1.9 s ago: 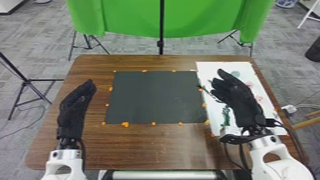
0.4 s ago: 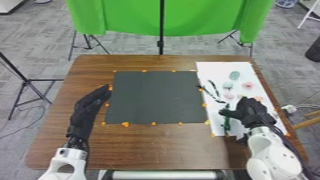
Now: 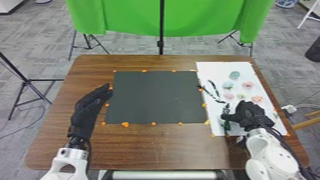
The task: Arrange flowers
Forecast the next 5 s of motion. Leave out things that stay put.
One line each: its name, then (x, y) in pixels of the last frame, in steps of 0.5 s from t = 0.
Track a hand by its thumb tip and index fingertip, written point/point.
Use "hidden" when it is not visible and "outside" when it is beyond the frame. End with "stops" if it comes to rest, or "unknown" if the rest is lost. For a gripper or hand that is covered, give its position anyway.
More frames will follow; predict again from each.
leafy green sprig: (226, 119) (226, 119) (226, 119) (193, 104) (173, 95) (188, 109) (186, 107) (182, 106) (179, 107) (177, 104) (171, 92)
left hand: (99, 100)/(108, 84) (98, 99)/(106, 82) (94, 100)/(103, 83) (86, 98)/(94, 81) (79, 97)/(86, 80) (79, 99)/(87, 82) (82, 101)/(90, 85) (85, 103)/(93, 87) stops
right hand: (221, 116)/(239, 102) (221, 120)/(229, 105) (221, 122)/(225, 111) (182, 103)/(189, 91) (156, 90)/(166, 75) (162, 99)/(174, 83) (170, 103)/(184, 88) (174, 102)/(186, 87) (176, 103)/(179, 91) (174, 101)/(178, 89) (168, 89)/(173, 78)

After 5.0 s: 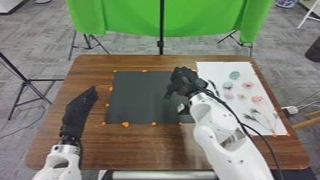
leafy green sprig: (171, 91) (142, 96) (126, 103) (132, 109) (132, 109) (131, 109) (131, 110) (129, 110) stops
left hand: (86, 103)/(94, 87) (84, 101)/(92, 84) (82, 98)/(91, 81) (83, 97)/(91, 80) (83, 98)/(91, 81) (83, 99)/(91, 82) (83, 100)/(92, 82) (83, 99)/(92, 82) (83, 99)/(92, 82) stops
right hand: (167, 89)/(173, 78) (140, 94)/(143, 82) (125, 101)/(125, 90) (130, 106)/(128, 95) (132, 106)/(131, 94) (134, 106)/(134, 93) (136, 108)/(135, 96) (130, 109)/(131, 98) (168, 106)/(175, 94) (229, 100)/(245, 88) (253, 109)/(273, 98)

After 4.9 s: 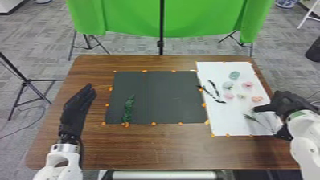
branching sprig with yellow-green buds: (262, 120) (258, 116) (242, 108) (178, 92) (154, 104) (151, 108) (151, 109) stops
left hand: (82, 100)/(90, 84) (82, 101)/(91, 84) (83, 102)/(91, 84) (85, 102)/(93, 85) (86, 102)/(95, 85) stops
right hand: (253, 109)/(274, 96) (255, 110)/(268, 101) (243, 107)/(250, 100) (179, 90)/(186, 84) (152, 102)/(159, 95) (145, 107)/(153, 98) (144, 104)/(156, 95) (147, 99)/(160, 90) (160, 95)/(175, 87) (180, 94)/(195, 84) (200, 92)/(215, 82)

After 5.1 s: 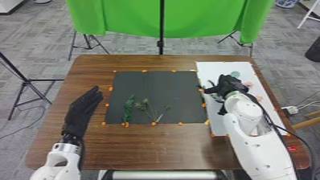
dark green forked sprig: (211, 92) (205, 91) (199, 89) (189, 96) (187, 106) (189, 109) (191, 109) (191, 109) (187, 109) stops
right hand: (205, 91)/(219, 82) (204, 88)/(214, 80) (203, 85)/(210, 78) (190, 89)/(196, 83) (184, 99)/(189, 92) (186, 102)/(191, 95) (187, 101)/(193, 93) (186, 101)/(191, 94) (180, 102)/(185, 94) (185, 98)/(192, 89) (207, 94)/(214, 85)

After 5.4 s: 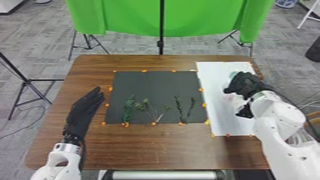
pale pink flower: (229, 96) (229, 97) (223, 95) (135, 77) hidden hidden hidden (118, 107) stops
left hand: (90, 103)/(99, 87) (89, 103)/(98, 87) (65, 100)/(72, 84) (47, 96)/(67, 87) (49, 92)/(70, 85) (53, 91)/(73, 84) (54, 92)/(74, 84) (54, 93)/(73, 85) (56, 94)/(73, 87) (57, 96)/(74, 88) (58, 97)/(75, 89)
right hand: (224, 91)/(232, 82) (227, 100)/(230, 91) (222, 96)/(225, 89) (134, 79)/(135, 71) (102, 102)/(97, 92) (110, 104)/(105, 93) (113, 106)/(106, 96) (122, 89)/(118, 76) (165, 92)/(166, 81) (208, 96)/(214, 86) (231, 95)/(238, 86)

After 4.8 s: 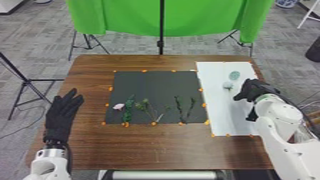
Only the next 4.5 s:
pale yellow flower: hidden hidden hidden (132, 79) (119, 89) (122, 88) (126, 89) (129, 90) stops
right hand: (234, 98)/(242, 89) (226, 90)/(232, 82) (203, 82)/(206, 75) (133, 81)/(132, 73) (120, 91)/(117, 83) (124, 89)/(121, 81) (128, 90)/(125, 81) (131, 90)/(128, 79) (139, 72)/(138, 60) (166, 38)/(173, 28)

